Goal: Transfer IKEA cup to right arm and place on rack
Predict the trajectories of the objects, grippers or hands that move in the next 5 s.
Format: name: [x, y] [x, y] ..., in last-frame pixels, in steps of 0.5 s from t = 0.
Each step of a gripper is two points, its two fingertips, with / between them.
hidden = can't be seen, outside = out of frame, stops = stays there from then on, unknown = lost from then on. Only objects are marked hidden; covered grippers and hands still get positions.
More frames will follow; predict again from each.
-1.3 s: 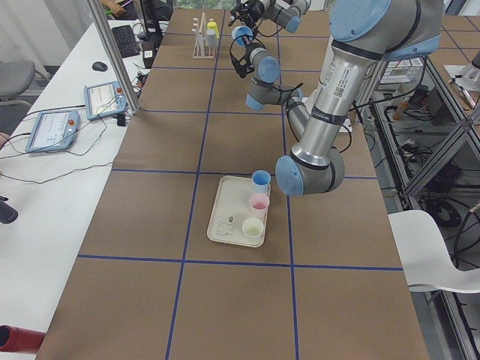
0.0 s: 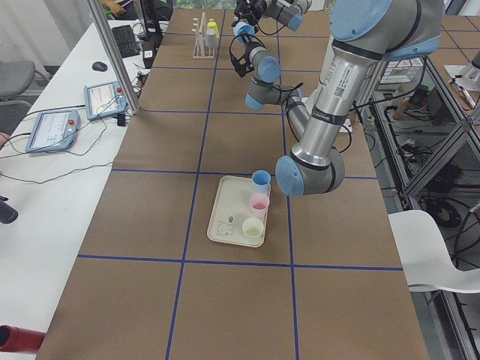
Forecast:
light blue cup: [243, 31] [233, 26] [223, 20] [214, 14] [212, 14] [211, 15] [211, 17] [211, 20] stops
robot's left gripper: [248, 47]/[242, 35] [237, 55]/[228, 37] [230, 64]/[221, 46] [228, 70]/[219, 53] [226, 75]/[218, 57] [226, 76]/[218, 58] [226, 76]/[218, 58] [225, 76]/[217, 58] [213, 104]/[210, 84] [188, 159]/[191, 138] [204, 221]/[211, 201]
robot's right gripper: [234, 27]/[241, 39] [222, 21]/[226, 30] [213, 15]/[216, 16] [210, 9]/[212, 6] [210, 8]/[212, 4] [208, 11]/[211, 7] [207, 13]/[210, 9] [204, 16]/[208, 10] [206, 16]/[208, 11] [218, 20]/[219, 15] [232, 23]/[231, 18]

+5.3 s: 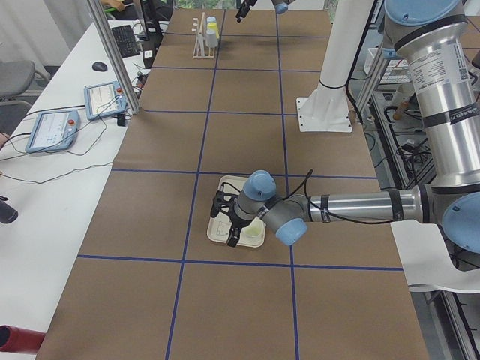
pale green cup: [253, 229] hidden hidden hidden [242, 213] [219, 178] [196, 142] [195, 107] [199, 81] [203, 68] [206, 58]
robot's left gripper: [228, 242]/[234, 220] [243, 253]/[248, 231] [247, 250]/[252, 229] [253, 237]/[254, 234] [240, 225]/[240, 224] [212, 198]/[212, 197] [199, 149]/[198, 148] [202, 106]/[202, 106] [207, 79]/[206, 78] [209, 68]/[209, 68] [210, 65]/[210, 64]
robot's right gripper: [239, 22]/[237, 18] [240, 22]/[238, 19] [239, 23]/[238, 19] [240, 24]/[239, 21] [236, 22]/[236, 20] [230, 24]/[231, 24] [225, 33]/[227, 36] [214, 39]/[219, 47] [214, 48]/[221, 59] stops

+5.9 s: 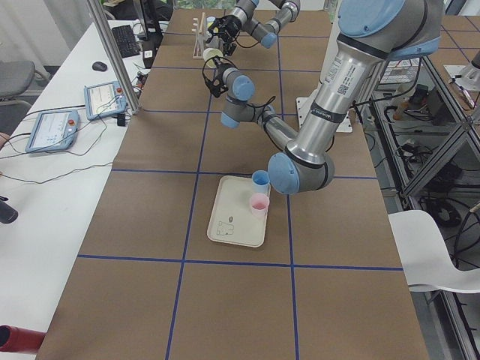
pale green cup: [213, 57] [217, 54] [218, 53] [217, 52] [210, 51] [202, 49] [194, 41] [186, 25] [186, 21] [188, 22] [189, 25]
robot's left gripper: [218, 64]/[218, 63] [221, 61]/[221, 60] [221, 59]/[221, 59] [222, 59]/[221, 58] [226, 66]/[217, 53] [218, 77]/[210, 59] [212, 86]/[205, 68] [208, 91]/[201, 73] stops
robot's right gripper: [208, 45]/[220, 59] [208, 47]/[220, 61] [209, 46]/[220, 60] [209, 47]/[219, 59] [209, 47]/[217, 58] [200, 45]/[207, 54] [185, 36]/[191, 38] [177, 21]/[182, 18] [182, 18]/[188, 13] [184, 21]/[189, 16] [184, 24]/[189, 19]

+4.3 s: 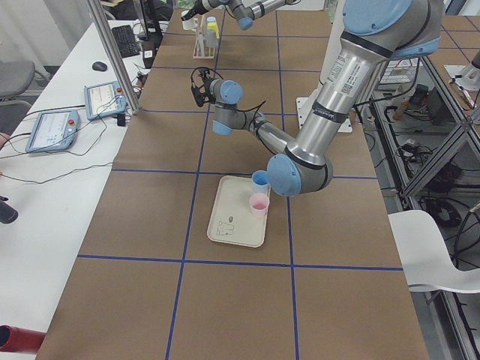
pale green cup: [188, 21] [189, 24] [190, 25] [191, 26] [193, 27] [194, 34] stops
robot's left gripper: [207, 94]/[201, 76] [207, 94]/[201, 75] [207, 94]/[201, 75] [207, 94]/[201, 75] [207, 93]/[201, 75] [203, 104]/[197, 84] [194, 142]/[193, 122] [193, 189]/[196, 168] [214, 223]/[218, 202] [233, 227]/[235, 205] [245, 221]/[246, 200]
robot's right gripper: [184, 20]/[189, 15] [184, 23]/[189, 18] [185, 24]/[190, 19] [187, 24]/[192, 19] [188, 26]/[193, 21] [188, 25]/[195, 19] [196, 24]/[201, 19] [199, 27]/[204, 22] [200, 29]/[205, 24] stops

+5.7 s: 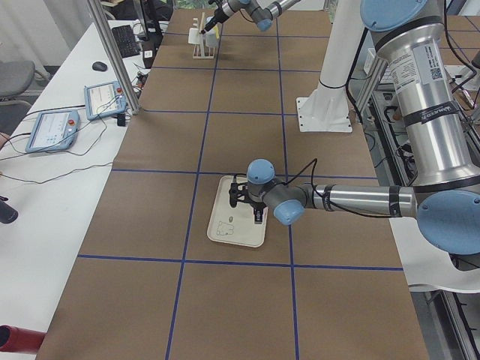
pink cup: hidden [257, 201] [243, 188] [229, 158] [217, 110] [208, 72] [211, 62] [217, 56] [224, 51] [230, 45] [233, 43]
robot's left gripper: [257, 222]/[258, 203] [257, 212]/[257, 210] [242, 202]/[242, 201] [222, 166]/[222, 166] [209, 114]/[209, 113] [211, 75]/[211, 74] [214, 70]/[213, 69] [222, 64]/[221, 63] [232, 59]/[232, 59] [236, 53]/[235, 52] [238, 50]/[238, 49]
robot's right gripper: [203, 33]/[207, 27] [203, 33]/[207, 27] [204, 35]/[208, 30] [209, 39]/[213, 37] [219, 39]/[223, 41] [226, 32]/[232, 40] [226, 29]/[234, 42] [229, 34]/[237, 49] [232, 32]/[239, 48] stops

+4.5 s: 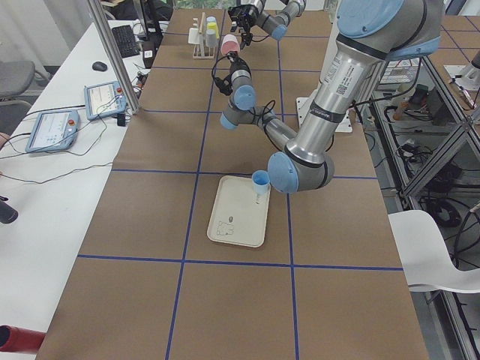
pink cup: [230, 45] [233, 44] [235, 42] [236, 41] [237, 41] [228, 40] [216, 38] [204, 33] [191, 22] [186, 17] [187, 16]
robot's left gripper: [235, 53]/[235, 53] [238, 50]/[238, 49] [241, 49]/[241, 49] [242, 49]/[242, 49] [243, 50]/[242, 49] [244, 56]/[235, 46] [232, 69]/[223, 53] [225, 76]/[216, 59] [220, 80]/[212, 62] [212, 88]/[206, 69] [210, 89]/[204, 70]
robot's right gripper: [233, 32]/[240, 48] [233, 31]/[241, 47] [233, 31]/[241, 47] [233, 32]/[240, 46] [233, 33]/[239, 45] [233, 32]/[239, 44] [222, 32]/[226, 42] [202, 27]/[206, 31] [187, 18]/[191, 17] [183, 10]/[188, 7] [185, 12]/[191, 9]

